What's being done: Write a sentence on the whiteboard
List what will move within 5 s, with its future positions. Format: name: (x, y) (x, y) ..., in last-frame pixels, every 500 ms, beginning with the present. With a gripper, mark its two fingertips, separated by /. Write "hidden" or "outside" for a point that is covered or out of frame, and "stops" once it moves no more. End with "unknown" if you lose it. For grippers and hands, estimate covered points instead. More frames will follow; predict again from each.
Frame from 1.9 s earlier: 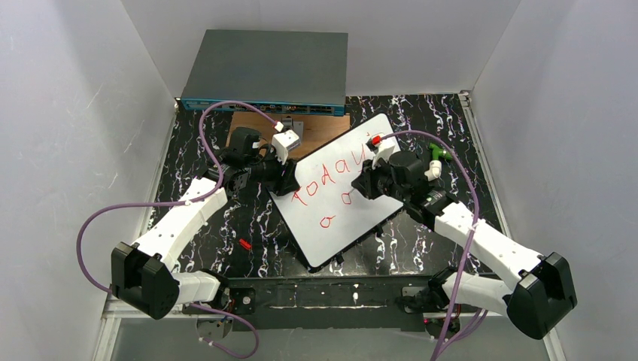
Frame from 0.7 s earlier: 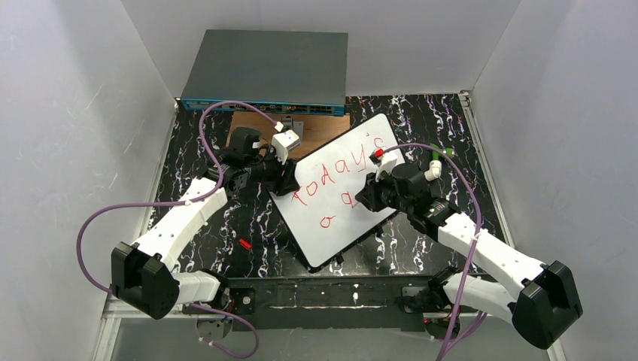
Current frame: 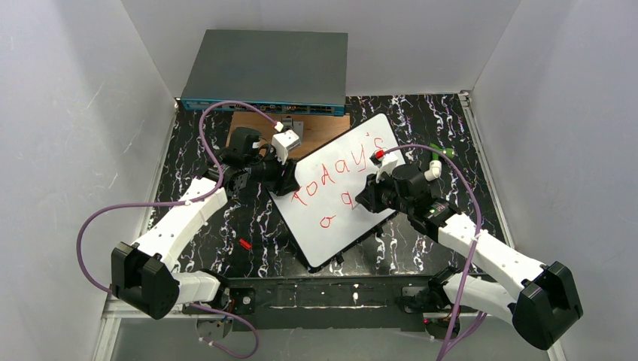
red marker pen: (375, 196) (374, 197) (372, 199) (368, 197) (368, 185) (378, 179) (379, 178) (379, 178) (378, 178) (378, 180) (379, 184)
robot's right gripper: (357, 197)/(359, 196) (356, 199)/(358, 198) (353, 201)/(356, 200) (350, 198)/(352, 197) (352, 183)/(355, 182) (362, 178)/(364, 177) (363, 178)/(365, 177) (362, 179)/(365, 178) (360, 178)/(363, 177) (360, 179)/(363, 178) (362, 186)/(365, 185)

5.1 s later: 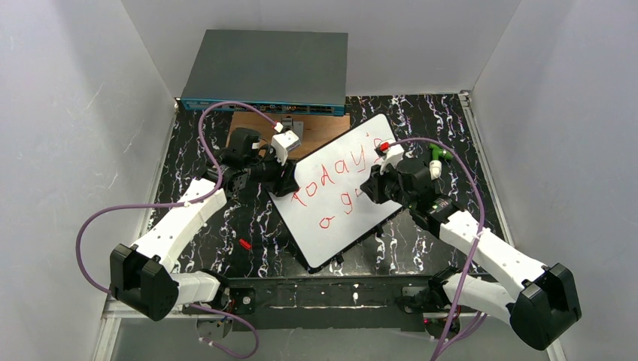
red marker pen: (379, 185) (380, 189) (382, 192) (382, 181) (377, 172) (373, 171) (372, 172) (374, 174) (380, 172) (386, 170) (392, 170)
robot's right gripper: (362, 185)/(365, 184) (363, 189)/(366, 188) (365, 193)/(367, 192) (365, 181)/(368, 180) (359, 172)/(361, 171) (355, 170)/(358, 169) (355, 171)/(358, 170) (357, 175)/(360, 174) (364, 171)/(367, 170) (377, 165)/(380, 164) (379, 166)/(382, 165)

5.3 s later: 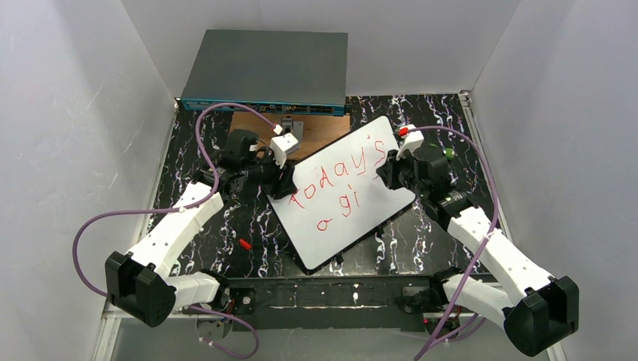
red marker pen: (395, 170) (392, 169) (390, 169) (386, 169) (386, 177) (388, 186) (391, 193) (390, 195) stops
robot's right gripper: (378, 169)/(381, 168) (377, 168)/(380, 167) (373, 168)/(376, 168) (368, 169)/(371, 168) (369, 179)/(372, 178) (371, 186)/(374, 185) (373, 194)/(376, 194) (372, 196)/(375, 196) stops

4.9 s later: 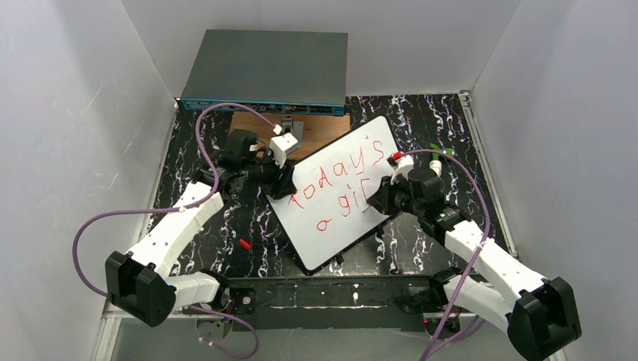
red marker pen: (386, 198) (388, 190) (387, 187) (386, 184) (385, 183) (387, 180) (391, 178) (395, 176) (396, 176) (396, 176) (401, 174)
robot's right gripper: (368, 199)/(371, 198) (371, 190)/(373, 189) (372, 188)/(375, 187) (368, 184)/(371, 183) (368, 183)/(371, 182) (372, 179)/(374, 178) (373, 178)/(376, 177) (381, 171)/(384, 171) stops

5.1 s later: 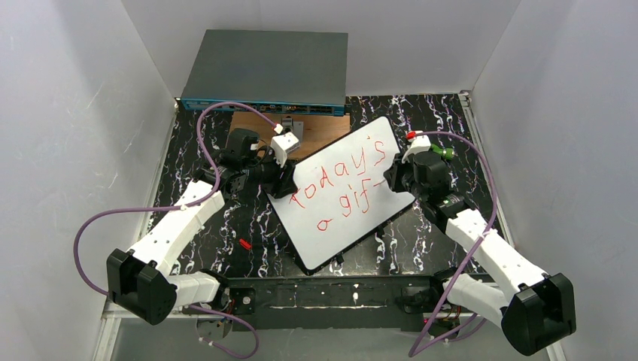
red marker pen: (402, 174) (401, 172) (401, 170) (401, 169) (400, 172) (400, 174) (401, 180) (402, 183) stops
robot's right gripper: (386, 172)/(389, 172) (389, 173)/(392, 173) (388, 171)/(391, 171) (384, 167)/(387, 167) (383, 166)/(386, 166) (384, 173)/(386, 173) (385, 180)/(387, 180) (385, 184)/(388, 184) (389, 189)/(392, 189) (390, 187)/(393, 187) (391, 183)/(394, 183)

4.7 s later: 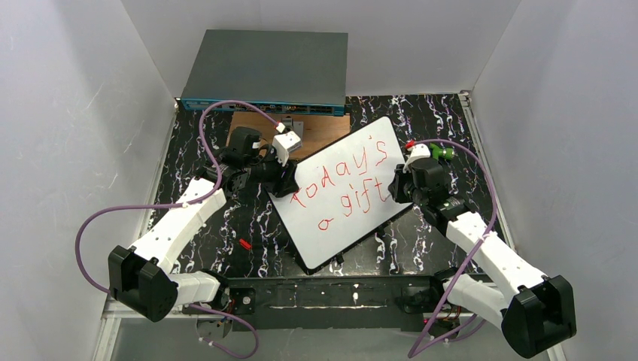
red marker pen: (406, 184) (406, 183) (413, 177) (421, 176) stops
robot's left gripper: (293, 180)/(299, 188) (293, 180)/(299, 188) (293, 179)/(299, 187) (290, 182)/(295, 190) (289, 182)/(294, 190) (293, 178)/(299, 186) (293, 178)/(299, 186) (292, 178)/(298, 187) (291, 176)/(299, 188) (287, 173)/(299, 192) (283, 170)/(296, 195)
robot's right gripper: (390, 186)/(393, 186) (391, 183)/(394, 183) (397, 172)/(400, 172) (406, 174)/(409, 174) stops

